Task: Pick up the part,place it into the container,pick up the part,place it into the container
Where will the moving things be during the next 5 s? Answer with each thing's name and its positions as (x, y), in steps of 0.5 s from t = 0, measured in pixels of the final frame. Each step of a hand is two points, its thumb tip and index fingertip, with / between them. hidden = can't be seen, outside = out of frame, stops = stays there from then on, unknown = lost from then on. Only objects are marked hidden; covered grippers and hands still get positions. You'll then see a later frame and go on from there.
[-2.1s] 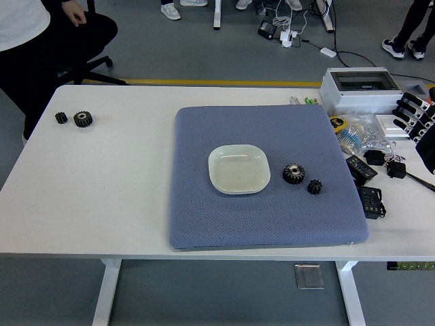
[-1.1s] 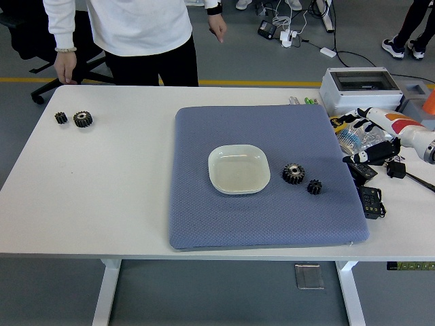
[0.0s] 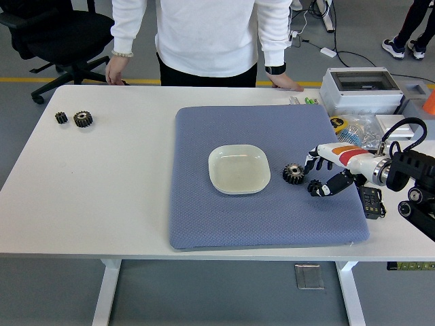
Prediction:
small black gear: (315, 187) (315, 187) (315, 187) (315, 188) (315, 186) (311, 176) (284, 151) (251, 164) (248, 183) (243, 186) (243, 186)
white shallow dish: (239, 169) (239, 169) (239, 169) (239, 169) (239, 169) (239, 169) (241, 170) (247, 175) stops
black and white robot hand: (312, 194)/(305, 173) (314, 196)/(306, 176) (317, 195)/(308, 178) (317, 197)/(311, 181) (317, 195)/(310, 180) (314, 185)/(305, 171) (287, 160)/(278, 145) (255, 170)/(245, 154) (259, 180)/(246, 152) (276, 176)/(261, 137) (296, 184)/(281, 150)
human hand with bracelet on the left: (122, 84)/(122, 87) (118, 83)/(105, 86) (109, 83)/(95, 89) (109, 83)/(95, 89) (109, 83)/(95, 89) (123, 91)/(111, 99) (212, 147)/(208, 163) (209, 146)/(203, 159) (157, 110)/(151, 119) (108, 82)/(94, 88) (105, 83)/(91, 89)

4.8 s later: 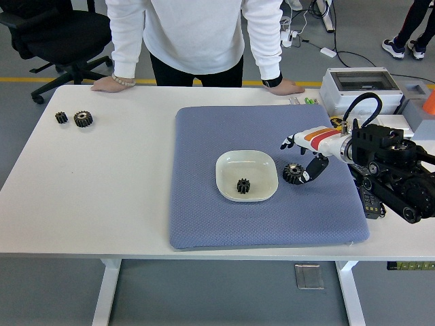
small black gear: (243, 186) (243, 186) (243, 186) (243, 186) (243, 186) (243, 186) (243, 186) (248, 181) (251, 178) stops
large black gear with metal hub: (294, 174) (294, 174) (294, 174) (295, 175) (297, 173) (276, 155) (261, 153) (257, 164) stops
black and white robot hand: (296, 182)/(281, 148) (295, 187)/(281, 153) (296, 183)/(286, 165) (298, 185)/(287, 166) (300, 181)/(291, 163) (278, 165)/(270, 146) (264, 159)/(253, 137) (258, 163)/(247, 126) (270, 155)/(267, 111) (311, 138)/(309, 111) (419, 62)/(380, 71)
human hand with watch on the right: (268, 88)/(299, 91) (268, 88)/(299, 91) (268, 88)/(299, 91) (268, 88)/(299, 91) (268, 88)/(299, 91) (268, 88)/(299, 91) (268, 88)/(299, 91) (271, 88)/(299, 91) (216, 71)/(230, 75) (100, 69)/(108, 69) outside

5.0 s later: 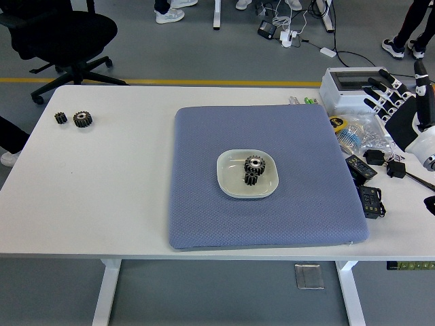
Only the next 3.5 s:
black and white robot hand: (419, 62)/(380, 71) (428, 72)/(382, 78) (434, 79)/(391, 83) (434, 81)/(403, 84) (434, 83)/(406, 86) stops

